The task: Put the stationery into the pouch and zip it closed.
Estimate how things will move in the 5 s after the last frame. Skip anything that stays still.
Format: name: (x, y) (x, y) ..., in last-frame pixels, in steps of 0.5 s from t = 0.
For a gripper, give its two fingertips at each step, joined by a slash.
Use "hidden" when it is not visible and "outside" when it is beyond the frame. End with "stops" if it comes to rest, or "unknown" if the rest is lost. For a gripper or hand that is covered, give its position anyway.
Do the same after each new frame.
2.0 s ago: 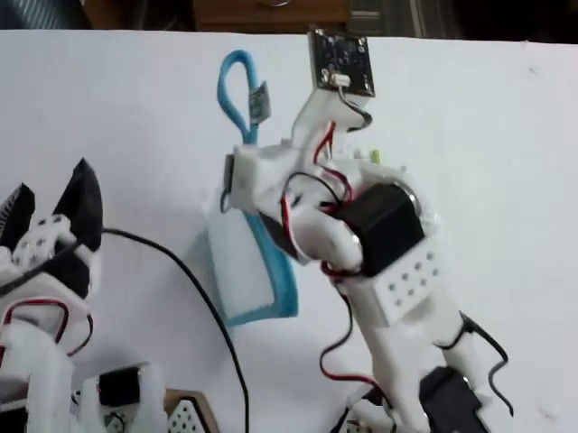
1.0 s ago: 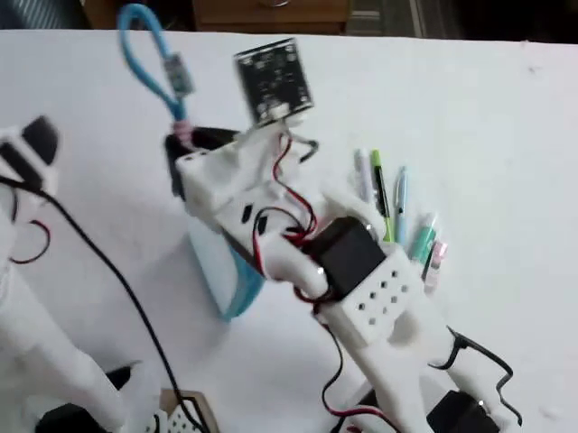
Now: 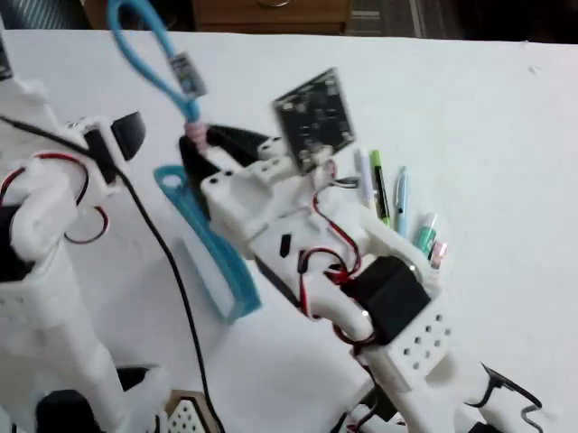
translucent pouch with blue zipper: (210, 242) (216, 240) (222, 240) (238, 244) (235, 242) (227, 242) (213, 234) (208, 228) (207, 224) (208, 222) (210, 220)
left gripper: (140, 112)/(128, 119) (170, 129)/(161, 133) (187, 140)/(178, 144) (182, 137)/(172, 143) (204, 143)/(194, 145) (213, 164)/(206, 162) (183, 163)/(179, 156) (167, 159)/(164, 150) (162, 155)/(159, 146) (162, 152)/(159, 143) (164, 149)/(162, 140)
right gripper: (184, 137)/(207, 127) (187, 143)/(209, 133) (187, 142)/(209, 132) (204, 124)/(227, 115) (206, 121)/(230, 113) (206, 122)/(229, 114) (215, 144)/(236, 138) (243, 183)/(260, 177) (298, 220)/(309, 215) (298, 243)/(317, 231) (256, 263)/(291, 238)

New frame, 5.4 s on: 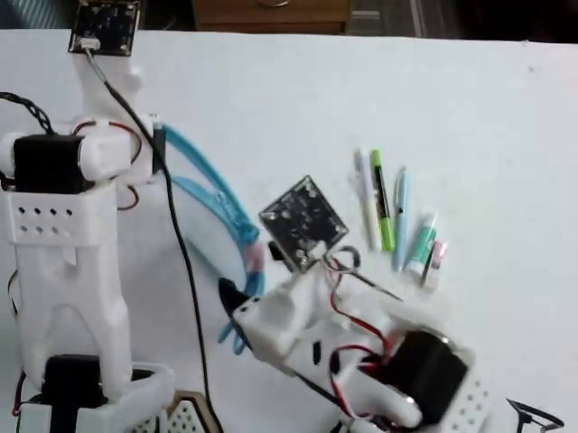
translucent pouch with blue zipper: (212, 219) (201, 220) (208, 218) (215, 216) (219, 211) (223, 205) stops
left gripper: (166, 146)/(163, 137) (164, 146)/(162, 137) (172, 146)/(169, 137) (180, 146)/(177, 137) (179, 147)/(177, 138) (176, 148)/(174, 139) (177, 144)/(174, 135) (180, 139)/(177, 130) (179, 136)/(176, 127) stops
right gripper: (221, 279)/(270, 244) (225, 262)/(242, 252) (225, 259)/(262, 231) (225, 255)/(282, 210) (228, 224)/(274, 190) (233, 185)/(259, 170) (274, 188)/(328, 166) (336, 206)/(430, 172) (372, 178)/(430, 173) (352, 177)/(388, 174) (361, 165)/(377, 164)

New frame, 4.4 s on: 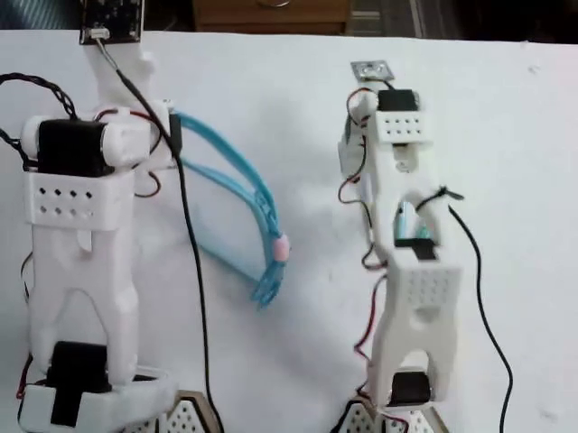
white and lavender pen: (368, 198) hidden hidden (382, 92) (322, 85) (262, 78) (219, 75) (226, 93) hidden hidden hidden
right gripper: (350, 177)/(392, 173) (358, 178)/(374, 176) (375, 115)/(391, 114) (376, 63)/(392, 63) (310, 55)/(330, 53) (245, 46)/(268, 42) (199, 40)/(224, 35) (207, 66)/(231, 59) (197, 76)/(257, 54) (244, 107)/(304, 88) (307, 145)/(354, 133)

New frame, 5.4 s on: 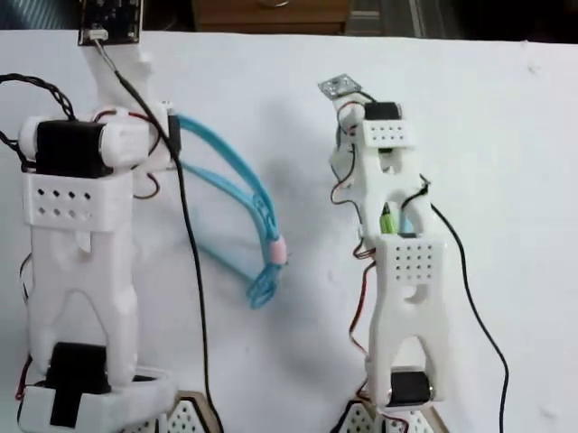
green and black pen: (384, 197) (386, 195) (375, 124) (294, 79) (219, 94) (229, 79) (228, 123) hidden hidden hidden hidden
light blue pen: (407, 218) (407, 218) (407, 218) hidden hidden hidden hidden hidden (407, 218) (410, 202) (416, 175)
right gripper: (357, 175)/(394, 170) (373, 175)/(388, 171) (368, 96)/(383, 94) (295, 36)/(319, 40) (201, 59)/(227, 48) (215, 39)/(237, 34) (207, 88)/(228, 79) (229, 78)/(292, 60) (376, 129)/(430, 128) (443, 147)/(480, 154) (433, 133)/(461, 139)

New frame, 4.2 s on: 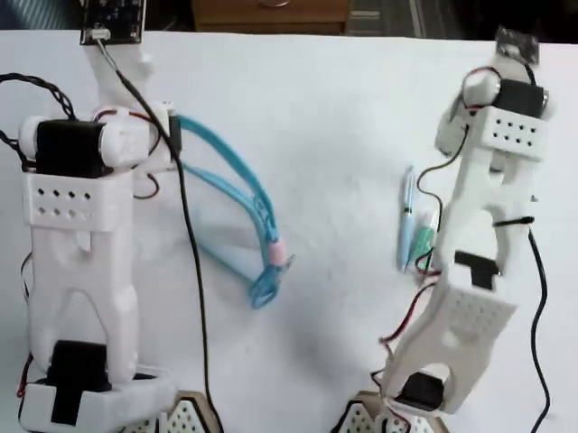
light blue pen: (407, 218) (412, 191) (418, 164) (413, 115) (306, 65) (228, 75) hidden hidden hidden hidden hidden
right gripper: (448, 155)/(492, 163) (439, 142)/(473, 148) (430, 128)/(453, 132) (414, 88)/(430, 90) (305, 21)/(328, 22) (217, 30)/(240, 29) (216, 39)/(251, 34) (244, 38)/(301, 30) (344, 104)/(397, 103) (424, 216)/(466, 221) (414, 242)/(453, 244)

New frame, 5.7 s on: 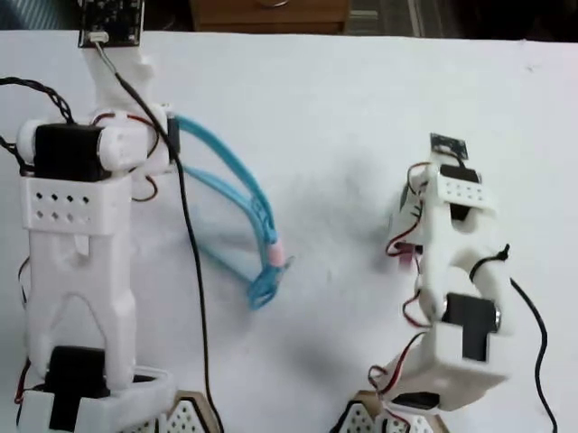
green glue stick: (400, 216) (388, 203) hidden (388, 203) (388, 203) (388, 203) (388, 203) (388, 203) (383, 199) (386, 167) (347, 130)
pink eraser: (408, 247) (424, 235) (324, 156) (252, 132) (232, 142) hidden hidden hidden hidden hidden hidden
right gripper: (397, 238)/(422, 242) (413, 223)/(434, 226) (300, 140)/(334, 143) (228, 121)/(263, 120) (212, 135)/(244, 132) (217, 152)/(280, 133) (356, 122)/(408, 144) (368, 162)/(410, 177) (376, 176)/(402, 187) (385, 146)/(404, 155) (341, 102)/(362, 107)

